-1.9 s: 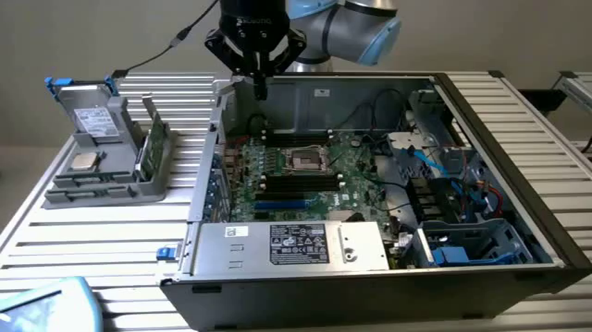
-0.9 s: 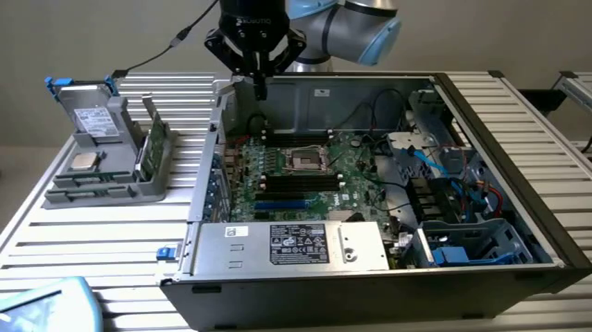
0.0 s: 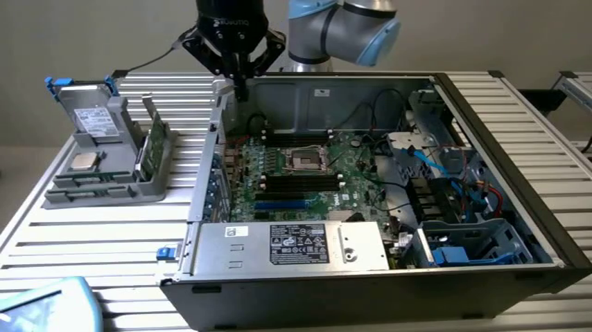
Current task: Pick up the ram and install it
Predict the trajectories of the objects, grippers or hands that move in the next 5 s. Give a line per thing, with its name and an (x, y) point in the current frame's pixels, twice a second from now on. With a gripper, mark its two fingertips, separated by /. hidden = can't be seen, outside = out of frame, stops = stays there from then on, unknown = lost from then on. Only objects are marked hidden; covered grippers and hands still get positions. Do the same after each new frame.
gripper: (242, 96)/(242, 96) (228, 98)/(227, 98) (212, 100)/(211, 100) (195, 102)/(195, 102) (178, 104)/(178, 104) (161, 106)/(161, 106) (144, 108)/(144, 108) (128, 110)/(127, 110) (111, 112)/(111, 112) (97, 115)/(96, 115) (86, 118)/(86, 117)

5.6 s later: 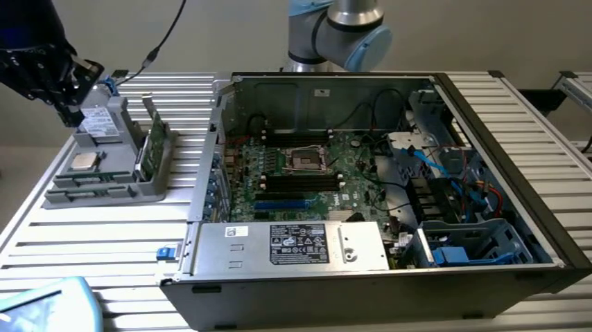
gripper: (76, 120)/(75, 120) (72, 122)/(72, 122) (70, 124)/(69, 124) (65, 125)/(65, 125) (60, 128)/(60, 128) (56, 130)/(55, 130) (51, 133)/(51, 133) (46, 134)/(46, 134) stops

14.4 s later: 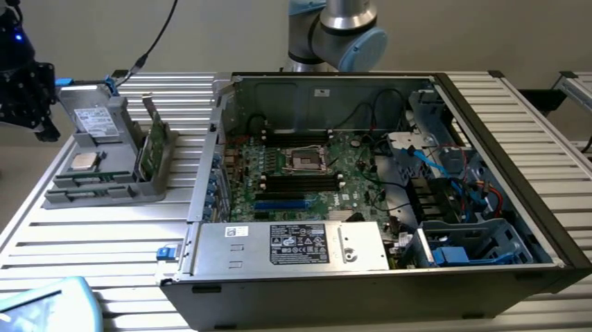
gripper: (51, 137)/(50, 137) (51, 136)/(51, 137) (52, 135)/(52, 136) (53, 134)/(53, 134) (53, 134)/(53, 134) (53, 134)/(53, 134) (53, 134)/(53, 134) (55, 131)/(52, 137) (56, 128)/(50, 140) (59, 131)/(53, 143) (61, 135)/(56, 148)

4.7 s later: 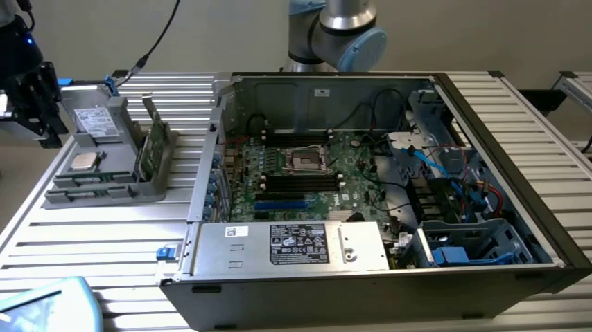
gripper: (60, 133)/(54, 145) (62, 137)/(57, 149) (65, 141)/(59, 153) (74, 145)/(69, 157) (79, 149)/(74, 161) (81, 153)/(77, 165) (84, 156)/(79, 168) (86, 160)/(82, 172) (88, 164)/(84, 176) (90, 167)/(87, 179) (93, 171)/(89, 182)

